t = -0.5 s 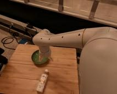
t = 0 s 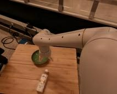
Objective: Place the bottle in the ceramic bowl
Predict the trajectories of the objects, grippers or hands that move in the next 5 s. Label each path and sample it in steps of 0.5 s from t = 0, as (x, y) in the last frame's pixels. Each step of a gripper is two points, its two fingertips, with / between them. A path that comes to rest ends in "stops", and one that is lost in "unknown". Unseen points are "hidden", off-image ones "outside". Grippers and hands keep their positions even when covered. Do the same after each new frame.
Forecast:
robot's right gripper: (41, 62)/(53, 60) (41, 62)/(53, 60) (41, 62)/(53, 60) (43, 56)/(54, 55) (46, 54)/(56, 54) (45, 63)/(56, 63) (44, 64)/(55, 63) (44, 64)/(55, 63) (43, 69)/(54, 69) (41, 74)/(52, 74) (40, 74)/(52, 74)

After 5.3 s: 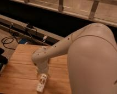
white labeled plastic bottle: (42, 81) (42, 81) (41, 81) (40, 81) (40, 75) (41, 67) (37, 59) (36, 57) (37, 55) (36, 53) (38, 51)
robot's right gripper: (39, 77)/(50, 76) (36, 82)/(48, 81) (37, 83)/(45, 82) (41, 82)/(42, 82) (41, 78)/(42, 78) (43, 69)/(44, 69) (37, 60)/(38, 60) (37, 59)/(38, 59) (39, 56)/(40, 56) (36, 54)/(36, 54) (39, 52)/(39, 52)

